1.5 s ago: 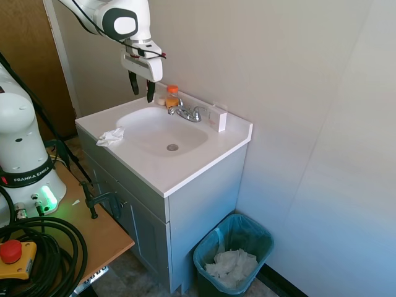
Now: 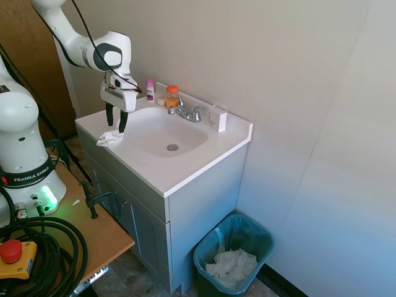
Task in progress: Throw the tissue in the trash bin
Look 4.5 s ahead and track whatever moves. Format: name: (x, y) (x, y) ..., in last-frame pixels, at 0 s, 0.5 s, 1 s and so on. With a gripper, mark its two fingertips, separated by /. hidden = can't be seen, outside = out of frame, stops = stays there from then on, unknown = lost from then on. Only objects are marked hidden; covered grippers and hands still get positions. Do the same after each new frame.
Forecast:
crumpled white tissue: (111, 137) (111, 137) (110, 136) (112, 137) (119, 128) (151, 105) (206, 110) (240, 146) (244, 175) (247, 204)
robot gripper with black fingers: (111, 126)/(121, 132) (113, 128)/(123, 135) (116, 130)/(123, 136) (120, 132)/(123, 135) (128, 121)/(130, 123) (161, 97)/(162, 99) (214, 101)/(215, 103) (244, 136)/(246, 139) (244, 151)/(247, 159) (244, 165)/(248, 178)

